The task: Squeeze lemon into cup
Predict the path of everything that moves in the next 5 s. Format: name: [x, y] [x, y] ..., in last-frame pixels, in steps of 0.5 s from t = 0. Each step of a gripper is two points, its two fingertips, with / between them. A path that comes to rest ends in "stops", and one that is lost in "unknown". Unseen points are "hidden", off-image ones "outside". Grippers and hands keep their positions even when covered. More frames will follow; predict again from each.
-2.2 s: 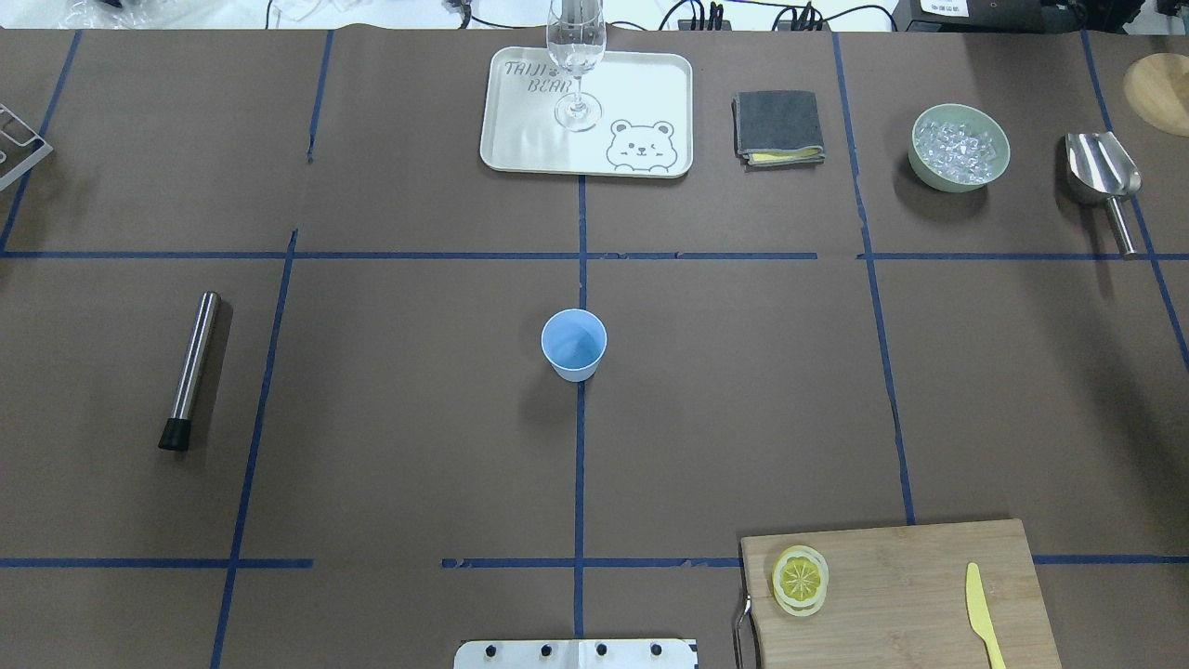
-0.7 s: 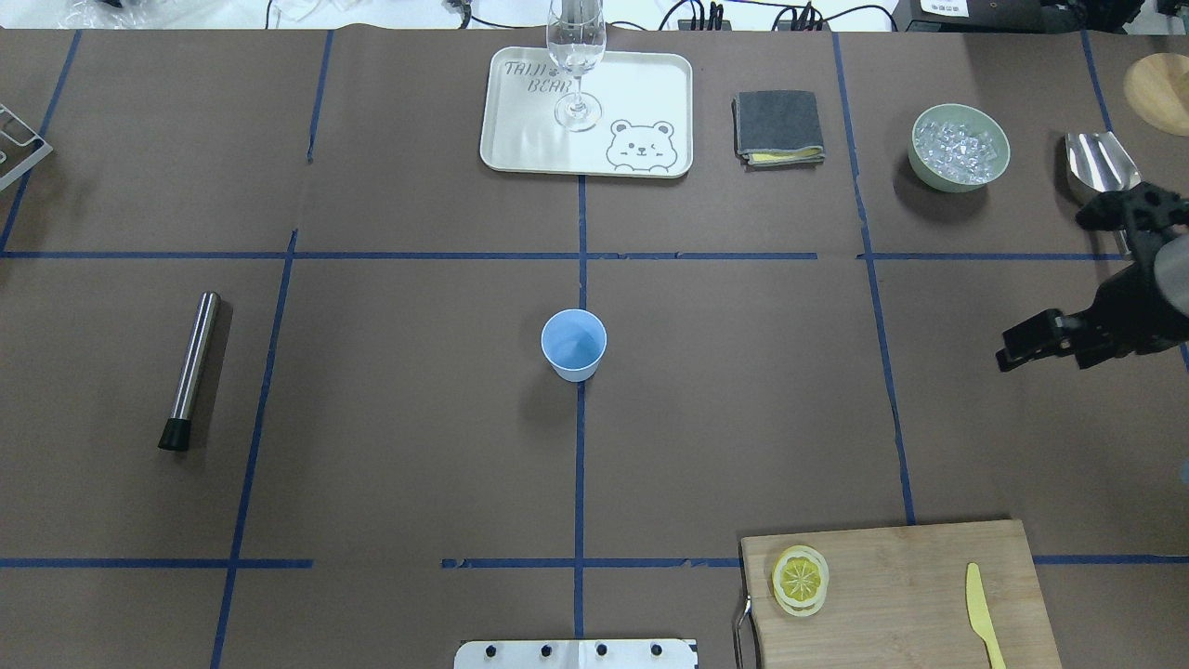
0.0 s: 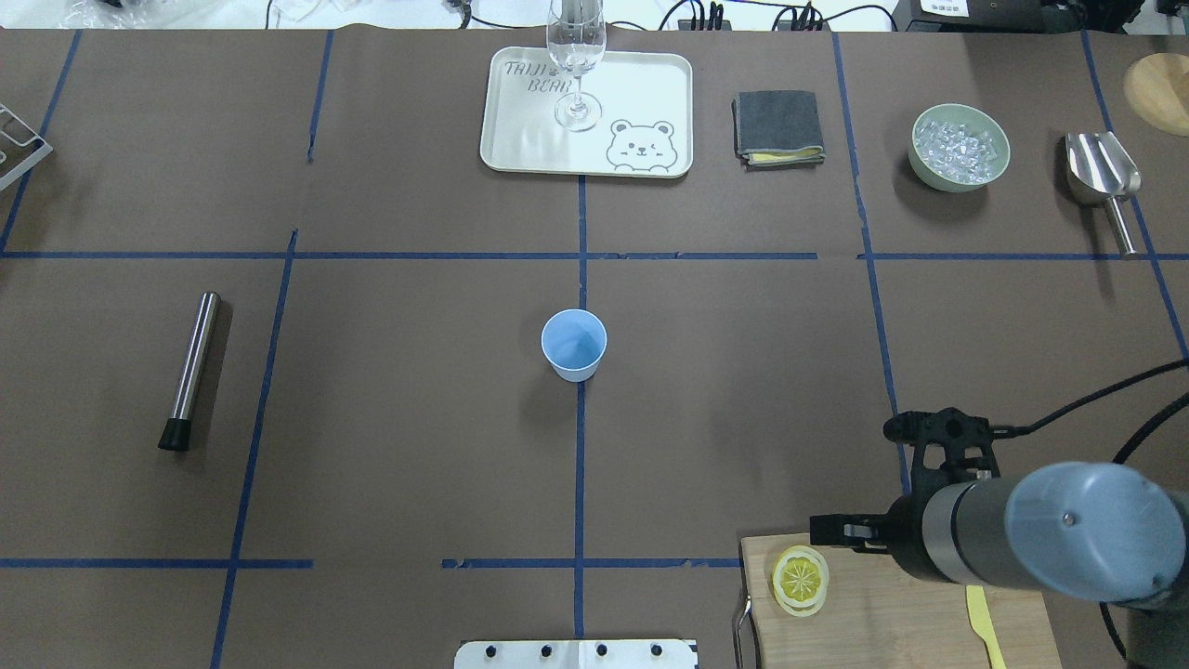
lemon slice: [801, 574] [801, 574] [801, 574] [801, 574] [801, 574] [800, 574] [799, 571] [797, 569] [801, 565] [805, 560] [791, 542]
robot's right gripper: [823, 534]/[902, 540] [773, 581]/[851, 594] [763, 583]/[839, 595] [765, 584]/[840, 596] [766, 586]/[840, 598] [768, 586]/[836, 597] [773, 583]/[827, 592] [778, 579]/[825, 587] [790, 567]/[822, 573] [797, 567]/[829, 573] [770, 542]/[801, 549]

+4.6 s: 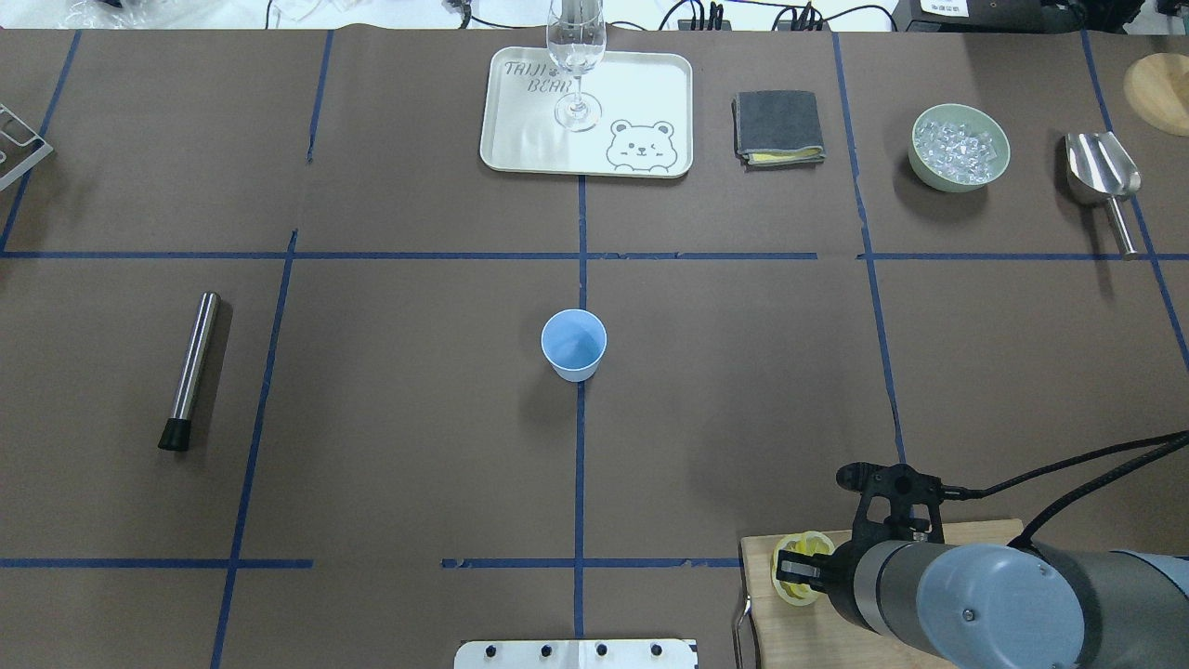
lemon slice: [806, 559] [788, 538] [738, 484] [668, 410] [599, 336] [583, 329] [577, 337] [572, 345] stops
robot's left gripper: outside outside outside outside outside outside outside outside outside outside [52, 272]/[116, 279]
robot's right gripper: [796, 566]/[828, 572] [765, 534]/[792, 540] [699, 465]/[725, 473] [641, 383]/[667, 392] [586, 316]/[610, 326] [557, 310]/[585, 323] [557, 328]/[587, 341] [554, 332]/[595, 350] [544, 328]/[608, 355] [633, 319]/[706, 347] [765, 313]/[844, 328]

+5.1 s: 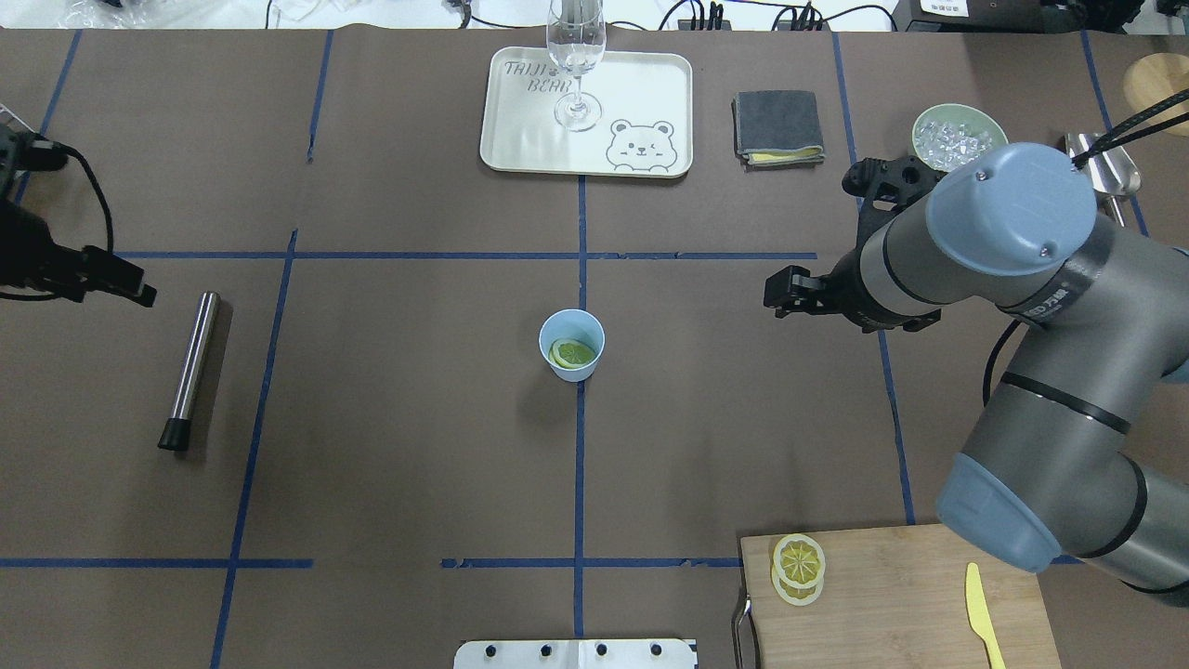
steel muddler with black tip: [190, 372] [190, 372] [190, 372] [195, 372] [223, 346] [287, 279] [384, 211] [491, 186] [526, 222] [533, 225] [564, 249]
robot's left gripper: [103, 300]/[167, 305] [147, 331]/[211, 333] [167, 328]/[226, 329] [190, 342]/[236, 344] [211, 338]/[230, 340] [266, 277]/[286, 280] [389, 184]/[411, 189] [488, 159]/[510, 165] [522, 194]/[546, 201] [530, 204]/[554, 212] [558, 221]/[582, 230]
robot's right gripper: [789, 310]/[869, 322] [832, 307]/[912, 314] [828, 310]/[907, 318] [828, 311]/[907, 319] [829, 312]/[908, 320] [830, 311]/[909, 319] [832, 306]/[911, 314] [856, 286]/[936, 296] [919, 265]/[1001, 272] [942, 266]/[1025, 272] [944, 267]/[1027, 274]

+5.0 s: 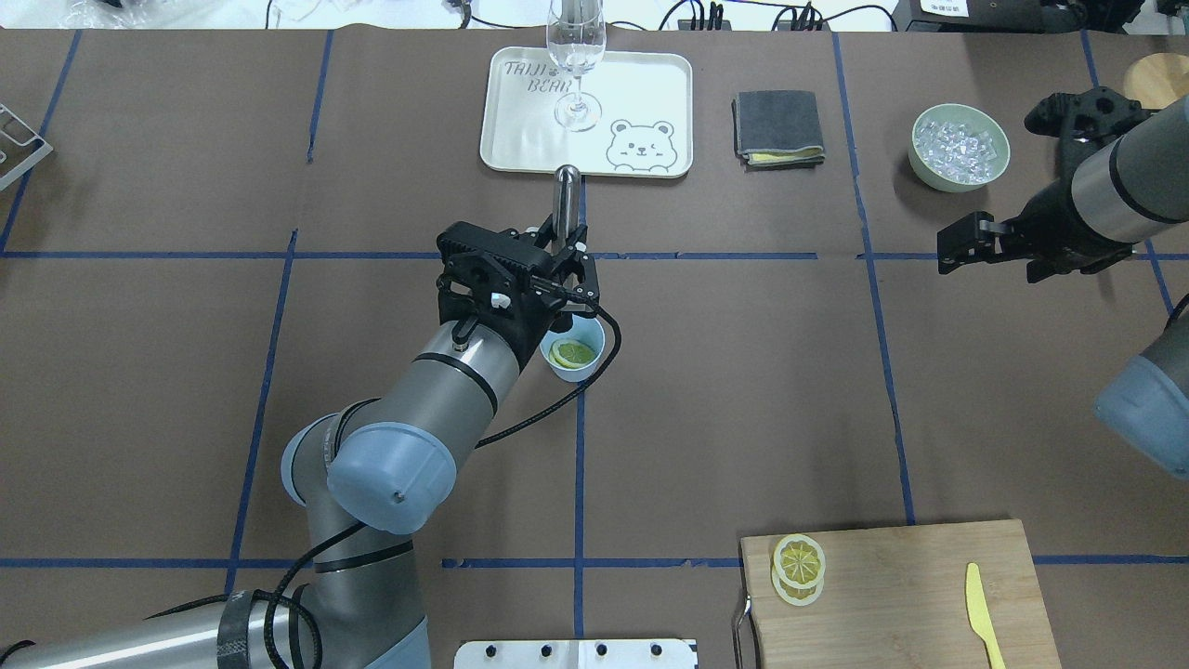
steel muddler with black tip: [565, 249] [574, 266] [574, 279] [576, 293] [578, 296] [584, 272] [526, 241] [384, 227] [242, 213] [185, 271] [179, 342]
robot's left gripper: [558, 221]/[582, 230] [570, 239]/[593, 248] [570, 252]/[592, 260] [571, 267]/[593, 275] [572, 272]/[594, 281] [586, 251]/[609, 261] [545, 201]/[571, 214] [375, 168]/[398, 180] [224, 165]/[247, 177] [162, 261]/[182, 270] [192, 318]/[212, 318]

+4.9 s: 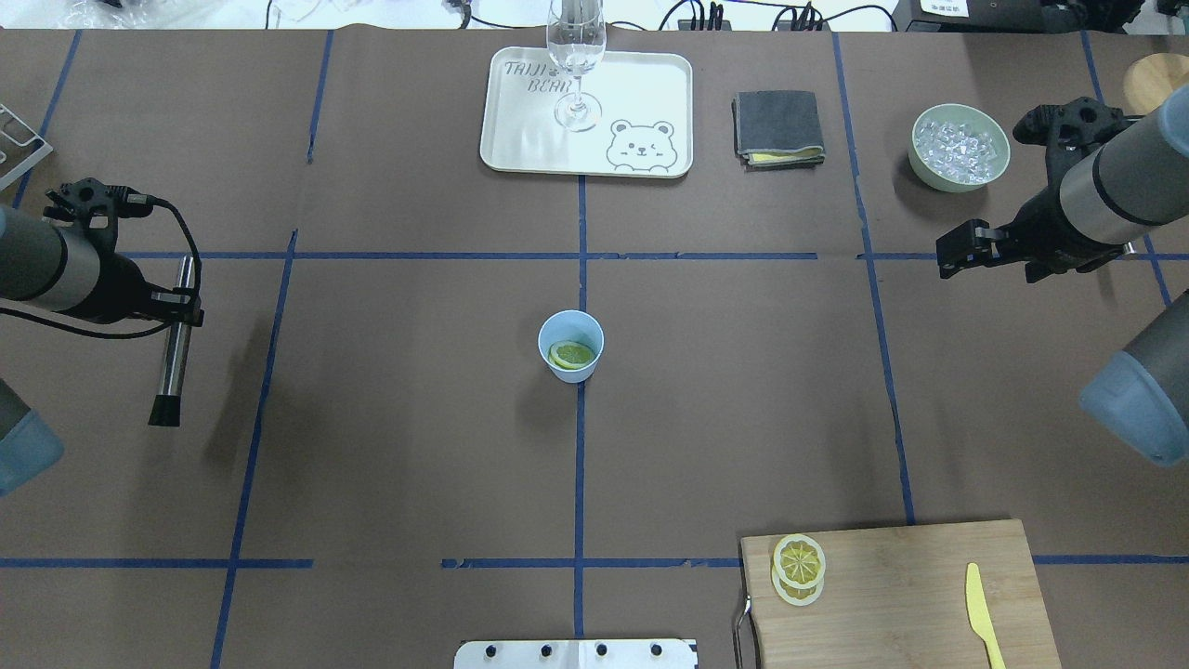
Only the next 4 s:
robot's left gripper: [182, 313]/[202, 315] [202, 319]/[222, 317] [199, 317]/[219, 317] [186, 313]/[233, 313] [144, 272]/[213, 277] outside outside outside outside
robot's right gripper: [946, 272]/[1026, 274] [949, 274]/[1030, 277] [950, 275]/[1031, 278] [950, 275]/[1030, 278] [955, 272]/[1036, 274] [1105, 242]/[1187, 237] outside outside outside

